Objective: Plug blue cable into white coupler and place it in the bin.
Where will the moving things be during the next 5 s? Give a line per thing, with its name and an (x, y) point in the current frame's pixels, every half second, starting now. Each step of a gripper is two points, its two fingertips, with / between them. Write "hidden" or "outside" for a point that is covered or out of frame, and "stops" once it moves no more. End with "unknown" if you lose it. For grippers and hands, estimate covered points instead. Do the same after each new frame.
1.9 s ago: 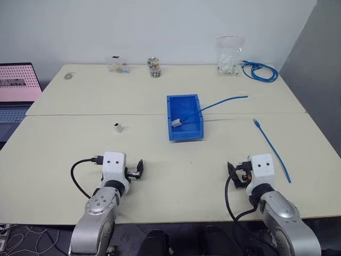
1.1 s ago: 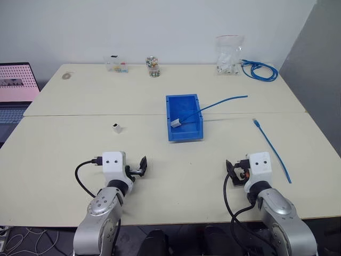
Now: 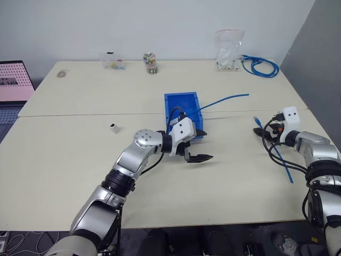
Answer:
short blue ethernet cable: (274, 149) (274, 149) (275, 150) (245, 151) (196, 163) (196, 163) (192, 163) (194, 164) (199, 163) (220, 130) (225, 132)
small white coupler: (113, 129) (113, 129) (113, 129) (114, 128) (120, 125) (120, 125) (114, 127) stops
left gripper: (214, 157)/(207, 134) (211, 157)/(205, 134) (208, 158)/(201, 134) (178, 182)/(167, 159) (134, 209)/(110, 197) (150, 182)/(131, 165) (157, 181)/(155, 161) (158, 178)/(157, 169) (162, 174)/(162, 170) (180, 160)/(181, 157) (183, 163)/(184, 160)
right gripper: (253, 129)/(267, 124) (256, 130)/(260, 129) (255, 132)/(258, 130) (221, 143)/(222, 141) (172, 166)/(172, 164) (183, 181)/(182, 162) (202, 181)/(209, 163) (204, 177)/(213, 161) (203, 173)/(212, 160) (196, 160)/(200, 156) (185, 154)/(188, 152)

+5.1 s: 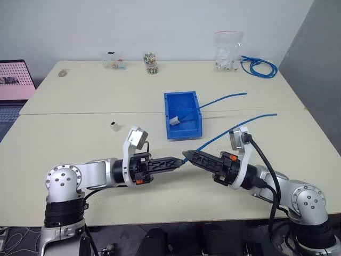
short blue ethernet cable: (225, 132) (230, 129) (233, 123) (237, 116) (242, 115) (244, 115) (247, 113) (249, 111) (221, 113) (205, 126) (199, 123)
small white coupler: (114, 127) (114, 127) (113, 127) (121, 123) hidden hidden hidden (144, 150) (181, 167) (180, 167) (178, 169)
left gripper: (183, 163)/(185, 161) (187, 163)/(189, 161) (178, 185)/(175, 180) (127, 140)/(99, 140) (133, 122)/(109, 129) (137, 126)/(119, 131) (145, 139)/(132, 139) (152, 152)/(145, 148) (189, 174)/(188, 166) (189, 175)/(188, 166) (187, 177)/(186, 169)
right gripper: (182, 153)/(185, 151) (183, 154)/(184, 152) (186, 149)/(188, 148) (191, 143)/(192, 141) (195, 143)/(197, 141) (198, 144)/(199, 142) (198, 143)/(200, 141) (199, 142)/(201, 140) (185, 153)/(187, 150) (178, 162)/(179, 157) (171, 160)/(173, 155)

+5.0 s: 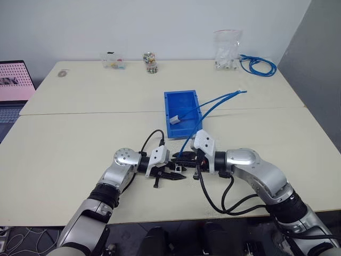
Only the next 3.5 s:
short blue ethernet cable: (199, 123) (199, 129) (193, 132) (192, 143) (191, 133) (221, 104) (209, 87) (192, 99)
small white coupler: (178, 169) (178, 170) (177, 171) hidden hidden (188, 148) (187, 124) (178, 127)
left gripper: (187, 177)/(186, 169) (187, 178)/(186, 170) (186, 178)/(185, 170) (186, 179)/(185, 171) (184, 180)/(183, 172) (178, 171)/(169, 154) (175, 152)/(155, 141) (162, 146)/(139, 140)
right gripper: (171, 160)/(173, 155) (173, 164)/(174, 159) (170, 166)/(172, 162) (168, 171)/(169, 166) (165, 170)/(167, 166) (188, 139)/(189, 137) (188, 102)/(189, 100) (206, 112)/(214, 103)

